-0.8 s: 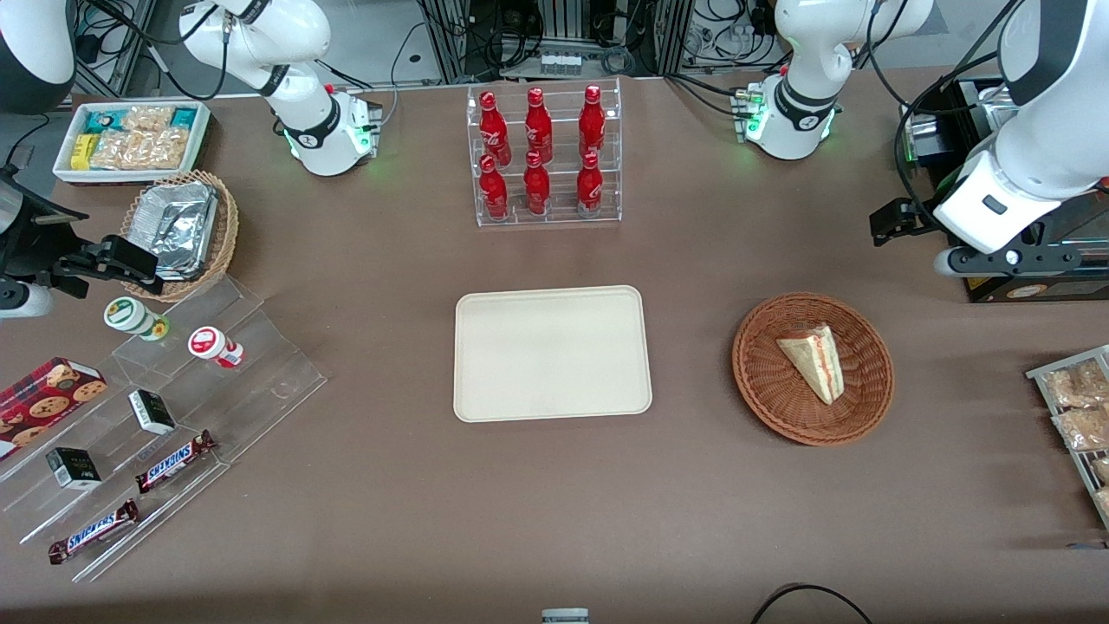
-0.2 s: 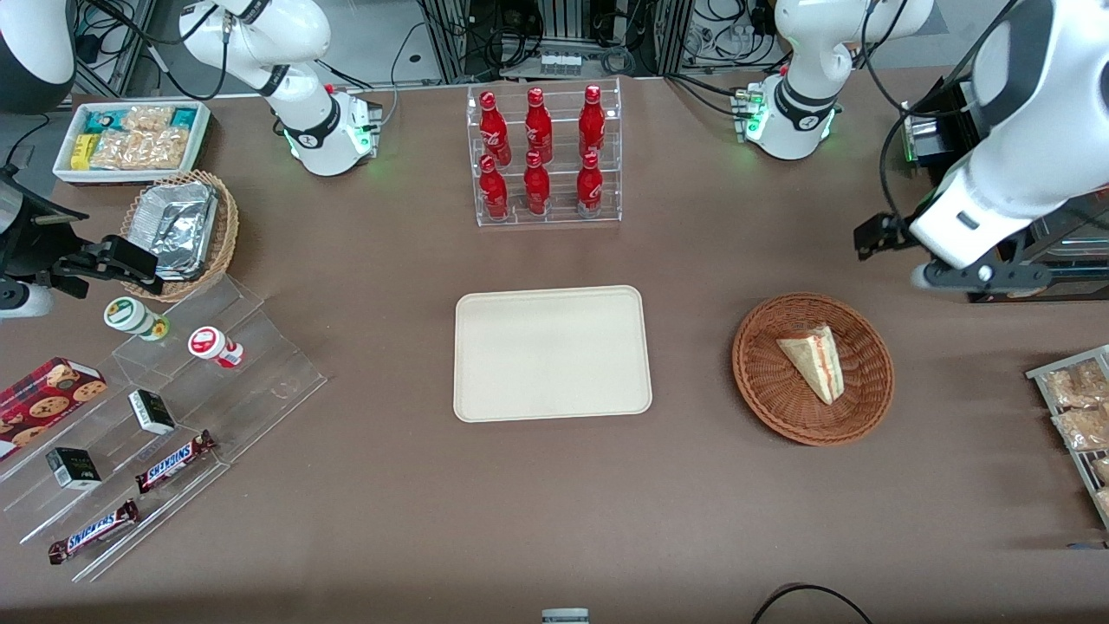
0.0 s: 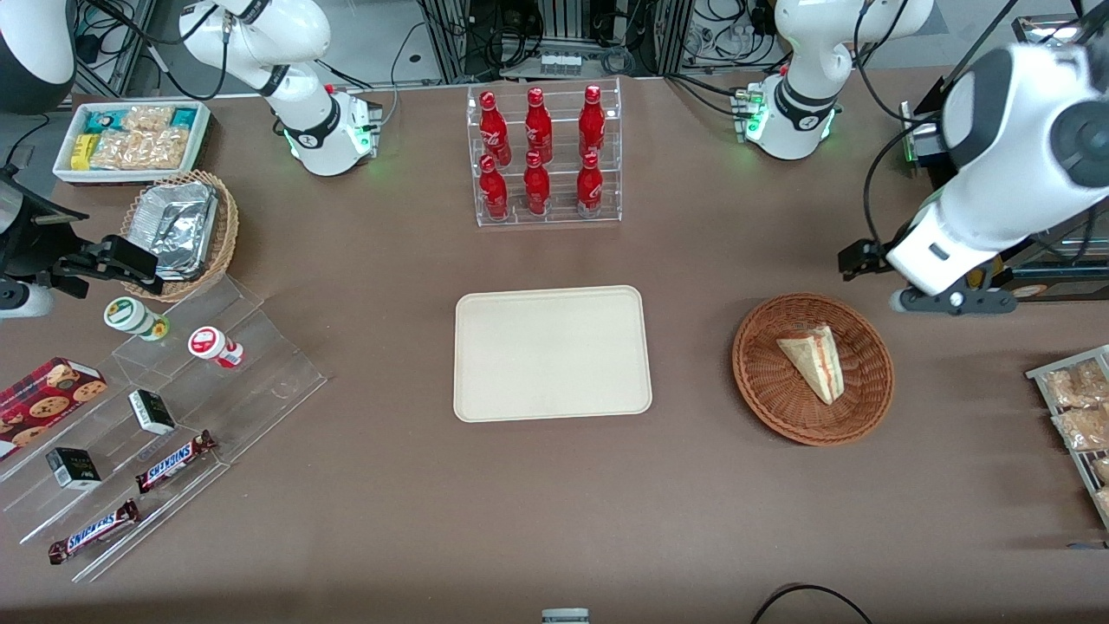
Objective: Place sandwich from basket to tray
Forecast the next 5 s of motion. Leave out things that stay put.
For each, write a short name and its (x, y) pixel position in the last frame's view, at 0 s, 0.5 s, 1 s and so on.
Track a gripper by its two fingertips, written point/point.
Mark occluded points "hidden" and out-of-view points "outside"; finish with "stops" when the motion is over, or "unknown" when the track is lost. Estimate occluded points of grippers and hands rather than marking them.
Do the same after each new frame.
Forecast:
triangular sandwich: (814, 361) (814, 361) (814, 361) (814, 361) (814, 361) (816, 362) (816, 360) (740, 356) (639, 352) (580, 349) (552, 348)
gripper: (847, 276)/(910, 277) (821, 308)/(876, 309) (811, 331)/(861, 326) (810, 356)/(850, 334) (801, 359)/(838, 336) (805, 356)/(825, 343) (818, 348)/(825, 344) (741, 335)/(750, 333) (632, 329)/(641, 328) (559, 327)/(567, 326) (548, 331)/(555, 330)

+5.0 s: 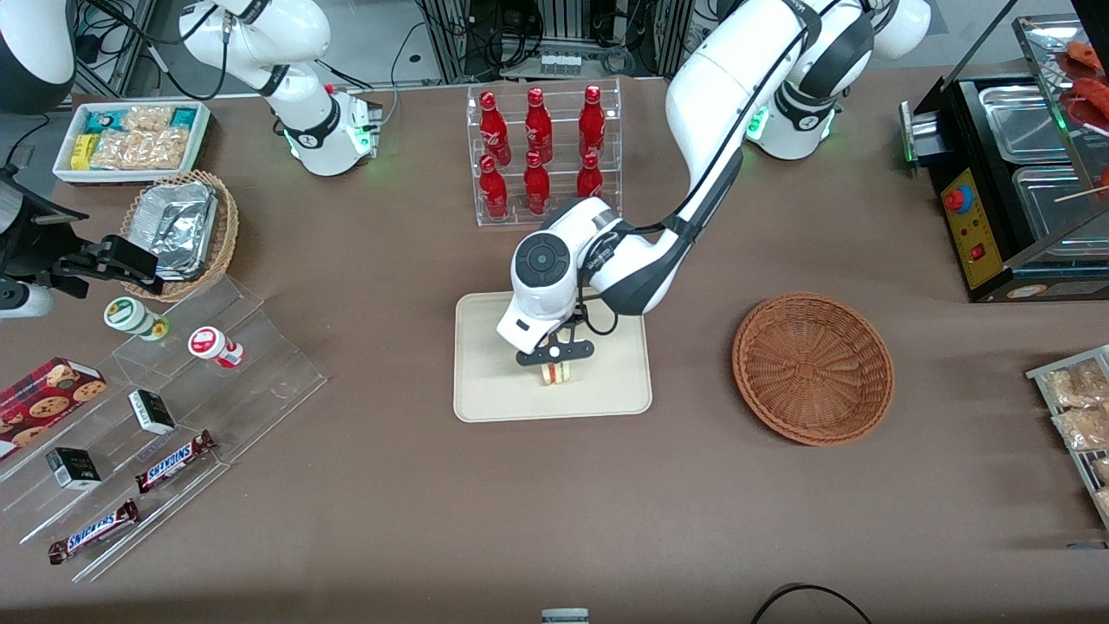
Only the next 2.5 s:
gripper: (548, 331)/(555, 330) (543, 337)/(559, 334) (525, 346)/(572, 336) (565, 350)/(617, 342) (681, 371)/(737, 365) (764, 356)/(822, 357)

